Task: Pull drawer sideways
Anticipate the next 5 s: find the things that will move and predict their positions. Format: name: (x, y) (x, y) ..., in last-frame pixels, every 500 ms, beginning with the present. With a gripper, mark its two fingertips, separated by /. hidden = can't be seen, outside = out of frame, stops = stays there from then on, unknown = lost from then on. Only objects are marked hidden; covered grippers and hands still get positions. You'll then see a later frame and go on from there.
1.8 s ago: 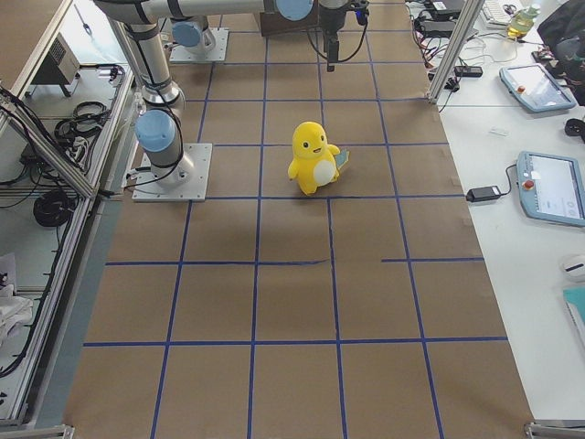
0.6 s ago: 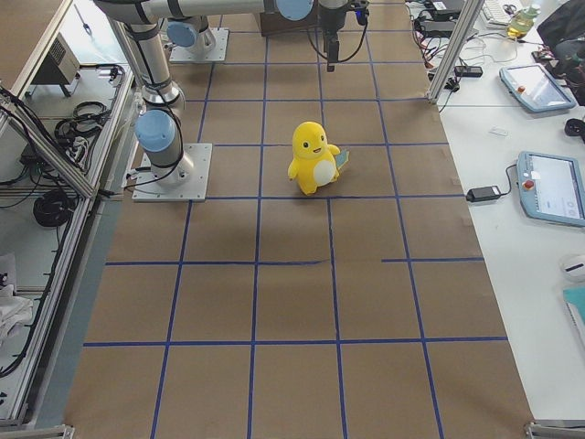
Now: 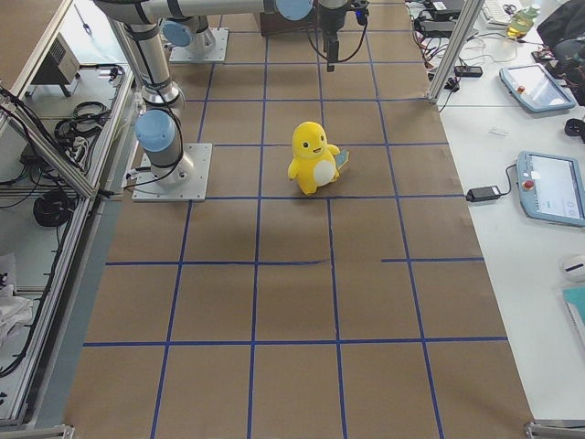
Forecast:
robot's left gripper: (305, 6)/(307, 25) outside/(304, 20) outside/(299, 15) outside/(298, 13) outside/(301, 9) stops

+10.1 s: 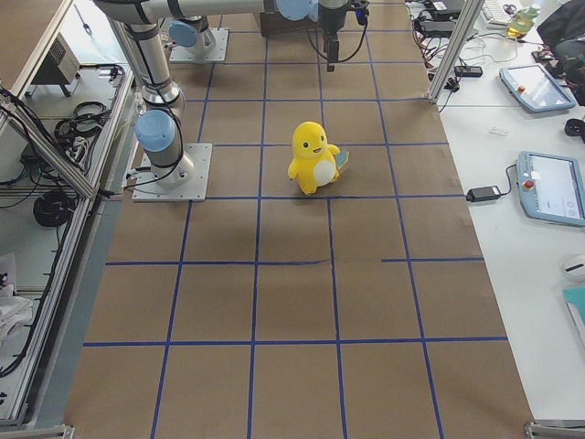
robot's left gripper: outside/(301, 2) outside/(301, 1) outside/(302, 1) outside/(306, 2) (307, 1)/(306, 6) (307, 4)/(306, 9) (308, 7)/(307, 12) (309, 9)/(308, 14) stops

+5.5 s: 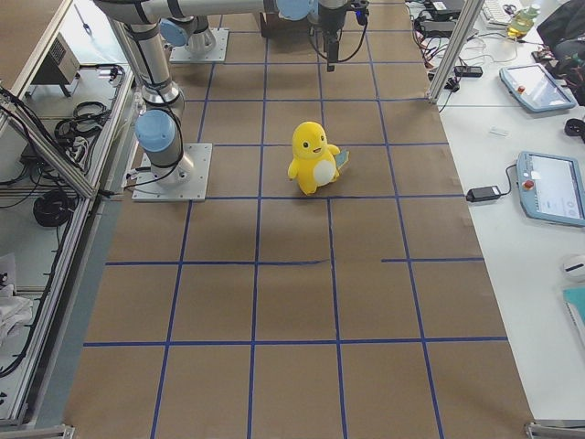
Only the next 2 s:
robot's left gripper: (314, 13)/(312, 25) (314, 14)/(313, 26) outside/(313, 8) outside outside

